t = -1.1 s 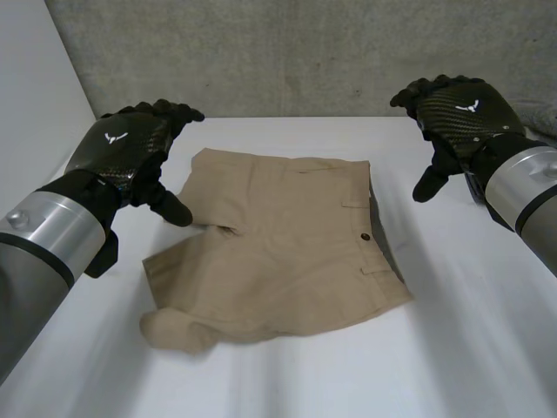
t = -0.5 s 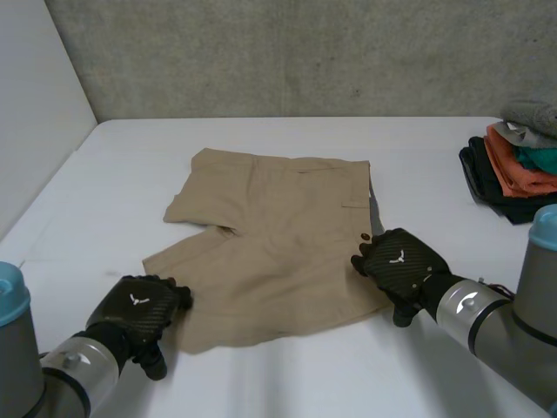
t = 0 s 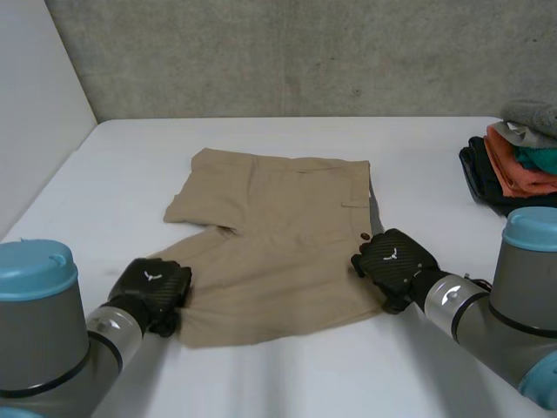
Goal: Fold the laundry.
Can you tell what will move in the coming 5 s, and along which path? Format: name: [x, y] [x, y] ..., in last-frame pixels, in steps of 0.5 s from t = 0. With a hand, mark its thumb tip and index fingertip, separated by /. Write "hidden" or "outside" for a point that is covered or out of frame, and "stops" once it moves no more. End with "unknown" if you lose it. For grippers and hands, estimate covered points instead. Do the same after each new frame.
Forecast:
khaki shorts: [275, 248] [282, 268] [290, 287] [296, 278] [300, 225] [300, 225] [327, 233] [299, 237] [291, 238] stops
left robot hand: [169, 329]/[186, 293] [168, 356]/[195, 311] [166, 383]/[204, 330] [184, 340]/[220, 281] [230, 189]/[249, 131] [219, 214]/[243, 138] [204, 219]/[223, 140] [192, 204]/[207, 122] [217, 223]/[232, 146] [250, 252]/[266, 183] [266, 232]/[306, 152]
right robot hand: [388, 308]/[357, 267] [409, 325]/[374, 283] [430, 342]/[392, 298] [428, 308]/[394, 260] [393, 199]/[374, 140] [397, 274]/[375, 219] [445, 224]/[418, 185] [309, 246]/[255, 196] [299, 251]/[253, 193] [330, 247]/[304, 184] [324, 268]/[299, 200]

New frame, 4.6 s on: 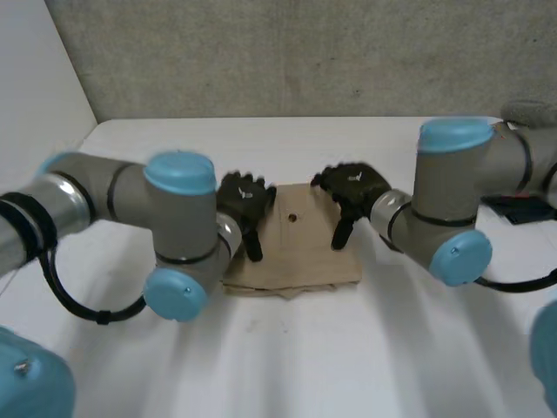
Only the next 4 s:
khaki shorts: [291, 238] [291, 238] [289, 235] [287, 229] [362, 136] [474, 72] [531, 114] [532, 117] [520, 131]
left robot hand: [257, 258]/[272, 190] [268, 226]/[314, 143] [271, 214]/[329, 124] [269, 214]/[326, 125] [253, 199]/[307, 106] [242, 190]/[295, 93] [251, 199]/[305, 101] [256, 195]/[312, 94] [260, 194]/[317, 90]
right robot hand: [337, 246]/[314, 182] [321, 274]/[295, 205] [314, 276]/[288, 212] [313, 260]/[291, 207] [393, 144]/[373, 108] [473, 33]/[454, 10] outside outside outside

